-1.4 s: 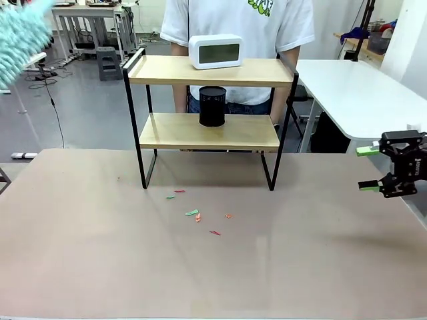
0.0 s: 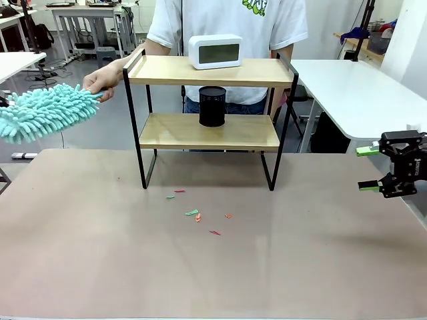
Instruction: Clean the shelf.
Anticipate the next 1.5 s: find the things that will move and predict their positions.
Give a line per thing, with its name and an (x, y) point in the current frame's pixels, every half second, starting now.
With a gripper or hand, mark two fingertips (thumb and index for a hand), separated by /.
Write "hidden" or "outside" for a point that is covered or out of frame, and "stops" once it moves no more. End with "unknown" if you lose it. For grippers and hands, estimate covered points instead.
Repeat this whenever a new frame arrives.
turquoise microfiber duster: (47, 112) (51, 108) (108, 73) (164, 39)
hand on the left: (87, 92)/(83, 89) (94, 90)/(88, 87) (136, 88)/(135, 91) (177, 87)/(180, 95)
hand on the right: (264, 138)/(263, 150) (264, 138)/(262, 150) (256, 138)/(255, 150) (248, 139)/(247, 151)
robot's left gripper: (33, 116)/(33, 122) (28, 101)/(26, 132) (45, 112)/(44, 145) (89, 148)/(88, 178)

